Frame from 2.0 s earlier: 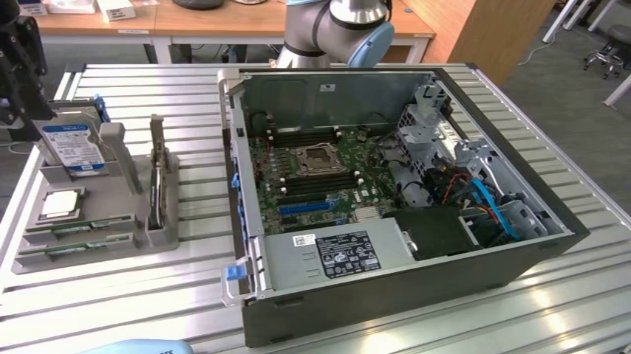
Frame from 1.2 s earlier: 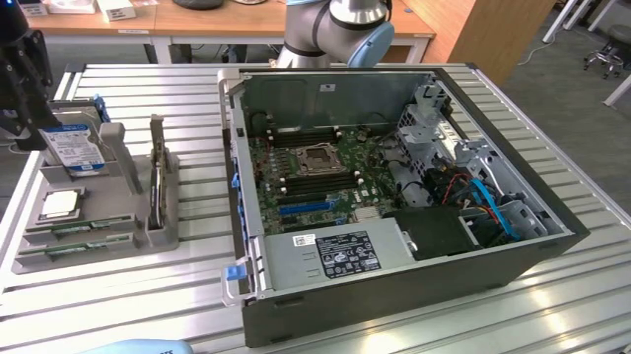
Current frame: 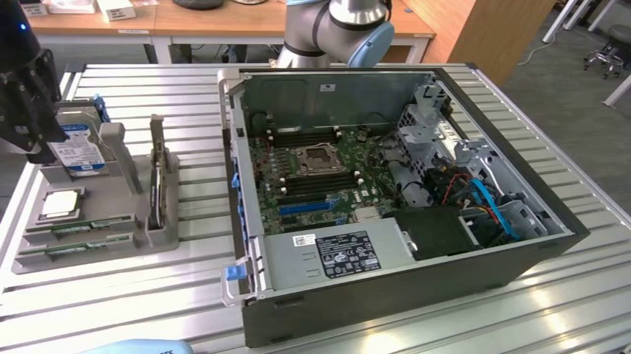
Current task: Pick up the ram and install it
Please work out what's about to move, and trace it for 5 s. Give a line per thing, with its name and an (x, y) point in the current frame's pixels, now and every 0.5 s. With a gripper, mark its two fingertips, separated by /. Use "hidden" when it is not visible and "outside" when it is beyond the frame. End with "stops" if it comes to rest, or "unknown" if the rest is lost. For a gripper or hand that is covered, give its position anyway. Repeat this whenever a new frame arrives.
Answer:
gripper: (52, 141)/(42, 160) (55, 146)/(45, 165) (58, 151)/(48, 170) (61, 155)/(52, 174) (64, 159)/(55, 178) (66, 164)/(57, 182) (69, 168)/(60, 186) (71, 172)/(63, 190) (74, 175)/(65, 194) (76, 179)/(68, 197) (78, 182)/(70, 201)

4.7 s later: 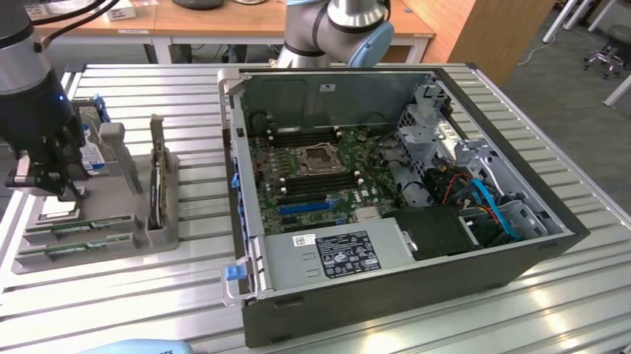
gripper: (77, 180)/(69, 199) (79, 184)/(71, 202) (80, 186)/(73, 204) (80, 186)/(73, 205) (78, 189)/(71, 208) (77, 193)/(69, 211) (75, 196)/(67, 215) (74, 200)/(65, 220) stops

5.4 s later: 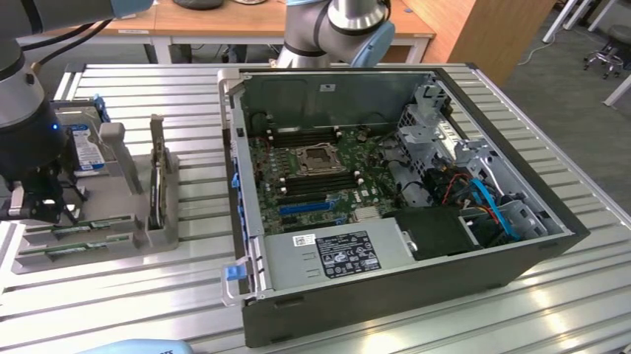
gripper: (72, 204)/(64, 224) (71, 206)/(63, 226) (72, 208)/(65, 229) (75, 212)/(67, 232) (76, 214)/(69, 234) (77, 215)/(70, 235) (76, 217)/(69, 238) (76, 219)/(70, 239) (77, 222)/(71, 242) stops

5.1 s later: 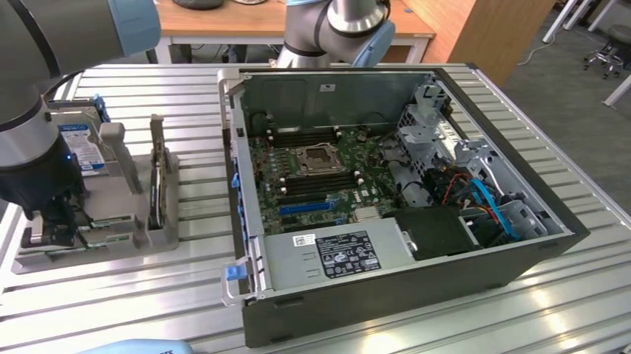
gripper: (79, 226)/(75, 246) (80, 228)/(77, 248) (82, 230)/(78, 250) (82, 231)/(79, 251) (82, 233)/(78, 253) (81, 235)/(78, 254) (83, 235)/(80, 255) (83, 235)/(80, 255) (86, 235)/(83, 255) stops

